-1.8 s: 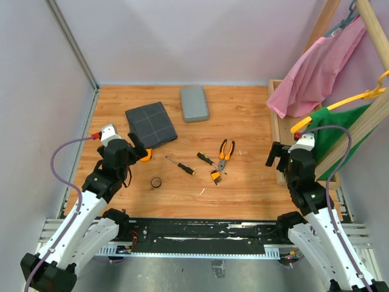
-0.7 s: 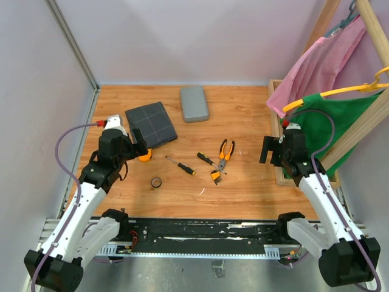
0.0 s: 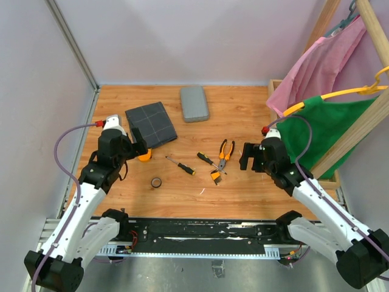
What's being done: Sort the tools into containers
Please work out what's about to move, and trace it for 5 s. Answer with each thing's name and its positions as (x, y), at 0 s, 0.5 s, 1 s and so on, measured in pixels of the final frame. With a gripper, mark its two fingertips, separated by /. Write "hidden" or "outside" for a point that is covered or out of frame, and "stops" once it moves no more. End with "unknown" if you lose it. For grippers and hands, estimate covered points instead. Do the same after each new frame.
orange-handled pliers: (225, 155) (225, 155) (225, 155) (225, 155) (225, 155) (224, 155) (218, 160) (207, 166) (195, 168) stops
black and yellow screwdriver: (210, 162) (210, 162) (210, 162) (210, 162) (210, 162) (210, 163) (206, 168) (201, 174) (195, 178) stops
black and yellow screwdriver: (182, 166) (182, 166) (182, 166) (182, 166) (182, 166) (182, 166) (182, 166) (180, 168) (175, 170) stops
hex key set in orange holder: (216, 177) (216, 177) (216, 177) (216, 177) (216, 177) (215, 177) (213, 179) (209, 183) (206, 187) stops
robot's left gripper: (124, 147)/(145, 141) (126, 142)/(147, 136) (130, 136)/(148, 132) (131, 136)/(149, 132) (131, 136)/(149, 132) (131, 136)/(150, 132) (132, 136)/(150, 132) (131, 136)/(150, 132) (131, 136)/(150, 132) (130, 131)/(150, 127) (131, 128)/(151, 123)
robot's right gripper: (240, 160)/(262, 161) (225, 166)/(246, 166) (224, 157)/(238, 159) (230, 152)/(238, 154) (228, 151)/(233, 152) (227, 152)/(232, 153) (219, 157)/(224, 157) (207, 163)/(212, 164) (193, 164)/(199, 165) (190, 154)/(207, 151) (197, 128)/(217, 122)

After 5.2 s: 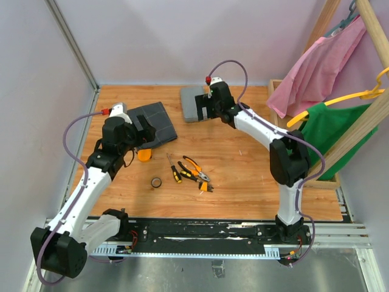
grey plastic tool case: (194, 104) (194, 104) (194, 104) (194, 104) (194, 104) (200, 112) (209, 125) (218, 144) (221, 148) stops
robot's left gripper: (136, 134)/(155, 128) (156, 117)/(171, 110) (172, 106)/(184, 100) (178, 102)/(189, 97) (181, 106)/(190, 101) (184, 107)/(192, 103) (197, 125)/(205, 122) (206, 152)/(214, 151) (205, 161)/(215, 159) (191, 149)/(204, 147) (182, 149)/(197, 145)
robot's right gripper: (198, 114)/(217, 110) (203, 100)/(219, 101) (198, 102)/(212, 106) (196, 99)/(208, 103) (196, 102)/(205, 105) (198, 104)/(206, 107) (212, 122)/(221, 125) (222, 144)/(233, 146) (229, 147)/(245, 149) (231, 143)/(249, 145) (224, 149)/(243, 146)

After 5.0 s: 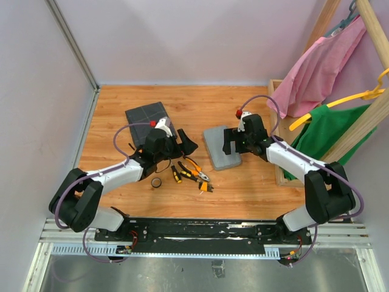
robot's left gripper: (182, 149)/(197, 145) (185, 147)/(200, 144) (196, 147)/(209, 143) (201, 151)/(213, 145) (208, 153)/(219, 147) (211, 153)/(221, 147) (214, 153)/(224, 147) (218, 153)/(225, 148) (219, 151)/(225, 147) (217, 148)/(223, 146) (213, 142)/(222, 145)
robot's right gripper: (224, 149)/(243, 146) (224, 148)/(239, 148) (228, 149)/(240, 152) (232, 153)/(240, 157) (236, 154)/(242, 160) (237, 153)/(241, 159) (238, 155)/(241, 160) (240, 152)/(241, 155) (241, 153)/(243, 157) (244, 156)/(251, 165) (248, 160)/(259, 167)

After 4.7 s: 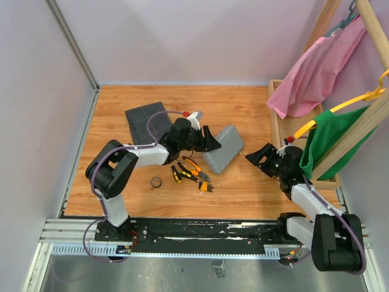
grey plastic tool case: (223, 149) (224, 148) (221, 148) (221, 146) (222, 146) (216, 141) (208, 147) (205, 164) (204, 174) (202, 177) (200, 178)
robot's left gripper: (214, 146)/(221, 146) (217, 143)/(226, 148) (214, 146)/(223, 151) (213, 150)/(224, 156) (215, 150)/(224, 156) (207, 140)/(216, 146) (193, 151)/(202, 159) (192, 169)/(196, 181) (188, 174)/(189, 187) stops
robot's right gripper: (247, 156)/(257, 164) (248, 162)/(260, 169) (248, 162)/(260, 169) (248, 163)/(260, 169) (248, 162)/(261, 168) (249, 151)/(265, 157) (247, 149)/(262, 148) (230, 171)/(241, 152) (219, 187)/(221, 160) (212, 192)/(208, 168) (208, 184)/(206, 171)

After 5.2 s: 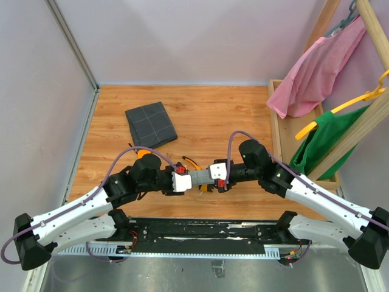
grey plastic tool case: (199, 178) (199, 180) (204, 185) (201, 184) (201, 183) (199, 176) (199, 171) (193, 155) stops
robot's left gripper: (186, 173)/(188, 186) (186, 166)/(189, 190) (188, 171)/(190, 196) (191, 174)/(192, 194) (190, 175)/(191, 191) (188, 170)/(190, 185) (187, 168)/(191, 181) (181, 156)/(188, 167) (185, 154)/(193, 165) stops
robot's right gripper: (208, 184)/(206, 171) (212, 186)/(209, 172) (219, 192)/(217, 176) (216, 190)/(214, 175) (215, 190)/(214, 174) (220, 192)/(223, 162) (220, 188)/(228, 163) (225, 185)/(236, 163) (224, 175)/(239, 155) (224, 172)/(240, 153) (219, 181)/(228, 156)

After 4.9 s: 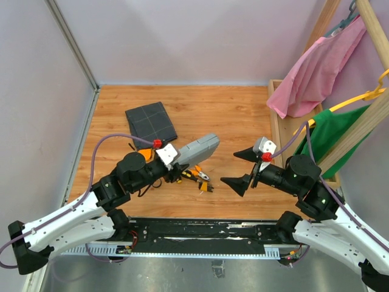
grey plastic tool case: (194, 153) (196, 160) (198, 163) (197, 162) (196, 162) (195, 161) (195, 164) (193, 168) (192, 162) (192, 151) (194, 156)
robot's left gripper: (182, 153)/(189, 164) (187, 155)/(193, 167) (188, 160)/(191, 172) (190, 159)/(192, 170) (190, 158)/(192, 169) (190, 158)/(191, 169) (190, 160)/(191, 171) (190, 162)/(191, 172) (191, 162)/(191, 172) (185, 150)/(188, 159) (187, 155)/(190, 165)
robot's right gripper: (220, 178)/(232, 154) (216, 188)/(220, 158) (211, 192)/(209, 161) (205, 192)/(201, 163) (207, 196)/(201, 167) (206, 195)/(200, 166) (205, 192)/(200, 171) (202, 185)/(200, 174) (204, 193)/(202, 187) (218, 215)/(214, 196) (207, 185)/(208, 162)

